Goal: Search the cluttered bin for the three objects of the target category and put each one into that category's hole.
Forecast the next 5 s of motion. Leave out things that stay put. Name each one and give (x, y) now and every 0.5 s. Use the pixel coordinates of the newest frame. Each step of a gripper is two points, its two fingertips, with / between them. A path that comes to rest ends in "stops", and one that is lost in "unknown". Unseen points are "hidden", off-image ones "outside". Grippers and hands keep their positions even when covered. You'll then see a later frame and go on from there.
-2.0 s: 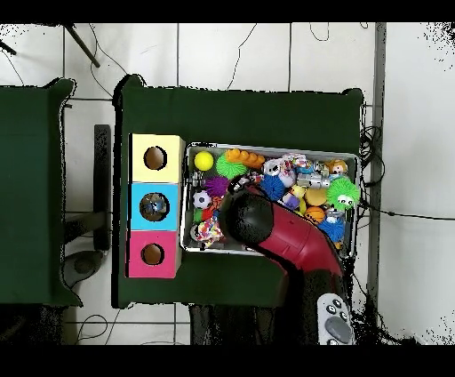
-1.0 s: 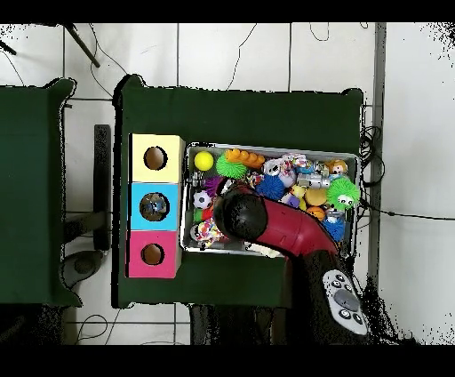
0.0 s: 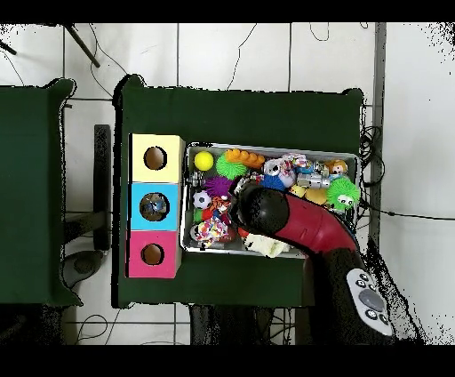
gripper: (249, 184)/(262, 191) (268, 190)/(281, 198) (298, 178)/(312, 185) (321, 166)/(335, 173) (320, 165)/(333, 173) (316, 163)/(328, 170) (323, 153)/(336, 161) (329, 151)/(341, 158) (329, 147)/(342, 154) (328, 148)/(339, 155) (328, 154)/(340, 162)

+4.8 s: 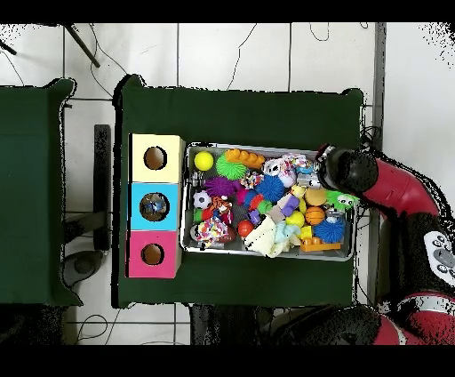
silver robot toy: (313, 181) (313, 181) (313, 181) (313, 181) (310, 184) (309, 186) (302, 189) (295, 195) (292, 198) (292, 199) (295, 197)
gripper: (328, 153)/(340, 160) (328, 155)/(340, 162) (328, 155)/(340, 162) (328, 159)/(340, 167) (323, 172)/(335, 179) (322, 173)/(333, 181) (316, 185)/(327, 192) (309, 191)/(321, 199) (304, 203)/(315, 211) (303, 208)/(314, 216) (311, 194)/(322, 202)

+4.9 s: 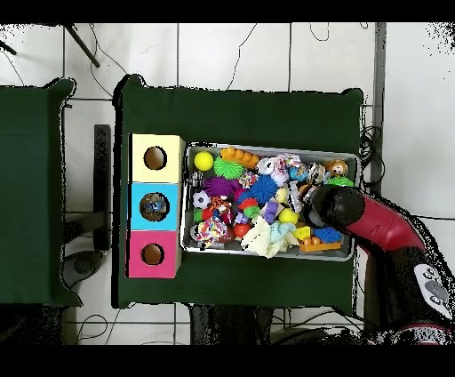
gripper: (309, 197)/(320, 205) (323, 177)/(334, 186) (325, 175)/(337, 183) (322, 179)/(333, 187) (320, 188)/(331, 195) (324, 192)/(336, 199) (326, 193)/(334, 198) (329, 195)/(331, 196) (326, 194)/(328, 195) (319, 187)/(322, 189) (318, 187)/(320, 189)

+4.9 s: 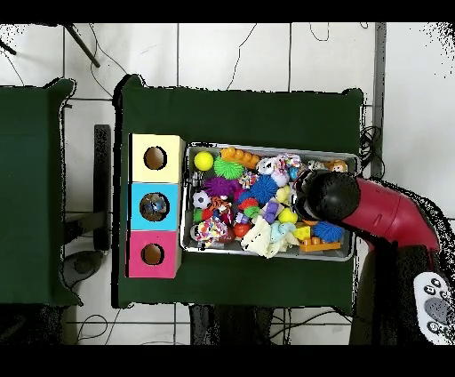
green spiky ball with face: hidden hidden (302, 203) (294, 205) (296, 205) (291, 211) (291, 211) hidden hidden hidden hidden
silver robot toy: (296, 196) hidden (289, 195) (284, 195) (285, 194) (293, 193) (294, 193) hidden hidden hidden hidden
gripper: (318, 186)/(321, 187) (308, 196)/(310, 197) (287, 204)/(290, 205) (279, 207)/(282, 208) (278, 203)/(291, 210) (277, 203)/(290, 211) (283, 198)/(295, 207) (293, 191)/(304, 200) (290, 186)/(301, 195) (285, 179)/(294, 190) (283, 177)/(291, 188)

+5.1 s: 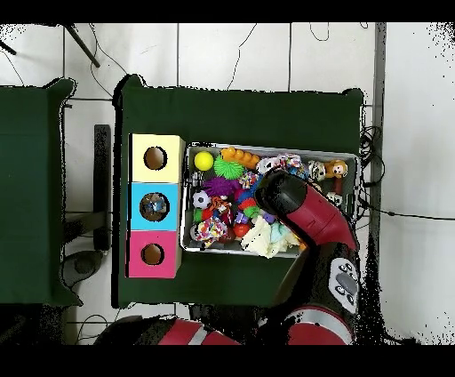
gripper: (283, 177)/(291, 188) (278, 176)/(286, 187) (271, 174)/(279, 185) (261, 176)/(270, 187) (253, 182)/(262, 193) (254, 183)/(262, 194) (234, 186)/(242, 198) (222, 185)/(228, 199) (267, 185)/(273, 199) (292, 187)/(297, 202) (307, 193)/(314, 205)

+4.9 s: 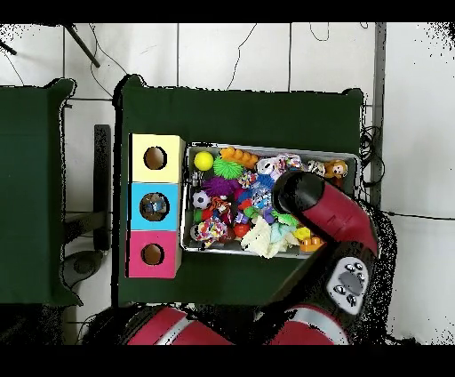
green spiky ball with face: (287, 211) (287, 210) (292, 209) stops
gripper: (303, 191)/(309, 205) (304, 193)/(316, 200) (289, 182)/(303, 186) (259, 167)/(273, 170) (245, 164)/(258, 166) (246, 173)/(259, 175) (248, 186)/(261, 188) (248, 192)/(261, 193) (252, 197)/(264, 199) (260, 192)/(272, 193) (268, 182)/(280, 183)

